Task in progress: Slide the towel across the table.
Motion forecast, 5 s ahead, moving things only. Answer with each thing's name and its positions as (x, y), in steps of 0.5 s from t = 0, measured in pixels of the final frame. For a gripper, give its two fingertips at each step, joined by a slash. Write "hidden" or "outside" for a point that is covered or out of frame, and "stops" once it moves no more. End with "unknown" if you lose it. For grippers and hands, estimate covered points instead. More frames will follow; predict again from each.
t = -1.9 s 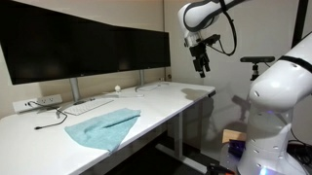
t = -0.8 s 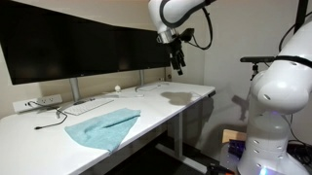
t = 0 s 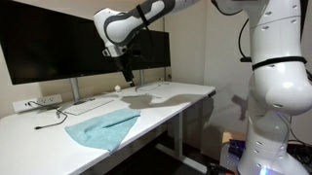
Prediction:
gripper: (133, 78)/(133, 86) (120, 87)/(123, 92) (117, 96)/(125, 97) (112, 109)/(124, 108) (104, 109)/(115, 111) (96, 110)/(105, 115) (105, 114)/(113, 121) (109, 117)/(117, 123) (112, 119)/(118, 124) (114, 122)/(116, 123) (115, 122)/(116, 123)

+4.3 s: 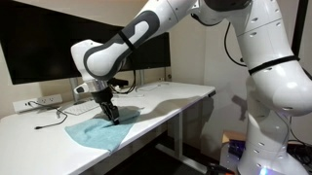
light blue towel: (104, 129) (104, 129) (104, 129) (104, 129) (103, 129) (91, 135) (68, 147) (48, 157) (39, 158) (43, 150) (62, 134)
gripper: (113, 121)/(117, 124) (115, 122)/(116, 123) (115, 122)/(116, 123) (115, 122)/(116, 123) (115, 122)/(115, 123) (108, 124)/(109, 124) (89, 134)/(90, 134) (64, 145)/(65, 146) (52, 150)/(53, 151) (58, 140)/(59, 141) (78, 125)/(79, 126)

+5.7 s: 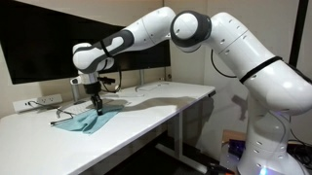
light blue towel: (88, 120) (104, 114) (120, 109) (134, 104) (146, 99) (156, 95) (164, 92) (172, 89) (177, 87) (181, 87) (182, 88)
gripper: (101, 115)/(101, 115) (118, 109)/(118, 110) (130, 105)/(130, 106) (141, 101)/(141, 101) (151, 96)/(152, 96) (162, 90)/(162, 91) (170, 90)/(171, 90) (174, 85)/(175, 85) (181, 84)/(181, 84) (187, 85)/(187, 85) (188, 85)/(188, 86)

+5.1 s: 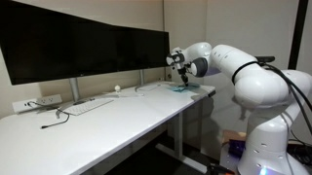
light blue towel: (183, 88) (175, 89) (169, 91) (163, 93) (157, 94) (151, 96) (145, 99) (139, 101) (133, 104) (125, 109) (114, 117)
gripper: (187, 86)/(187, 86) (179, 89)/(179, 89) (168, 90)/(169, 90) (165, 92)/(165, 92) (161, 93)/(161, 93) (153, 95)/(154, 95) (145, 98)/(146, 97) (139, 100)/(140, 99) (131, 102)/(132, 102) (122, 107)/(123, 106) (109, 114)/(110, 113)

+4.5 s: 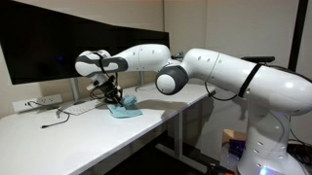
light blue towel: (124, 109) (113, 118) (94, 133) (69, 151) (53, 162) (47, 159) (39, 152) (46, 144) (54, 135) (65, 129) (76, 123)
gripper: (121, 107)/(122, 106) (107, 114)/(109, 113) (87, 129)/(89, 128) (59, 157)/(62, 155) outside/(47, 173) (51, 159)/(53, 159) (52, 143)/(53, 143) (59, 134)/(60, 134) (69, 127)/(70, 128) (79, 121)/(80, 122) (88, 118)/(88, 118)

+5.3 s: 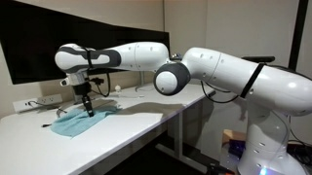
light blue towel: (81, 121) (95, 114) (103, 109) (102, 109) (109, 107) (117, 104) (126, 101) (134, 98) (138, 97) (144, 94) (149, 93)
gripper: (92, 116)/(92, 116) (103, 109)/(103, 110) (110, 105)/(110, 105) (109, 106)/(109, 106) (116, 105)/(116, 105) (123, 103)/(123, 103) (132, 99)/(132, 100) (141, 97)/(141, 97) (144, 96)/(143, 96) (149, 95)/(149, 95) (159, 92)/(159, 92)

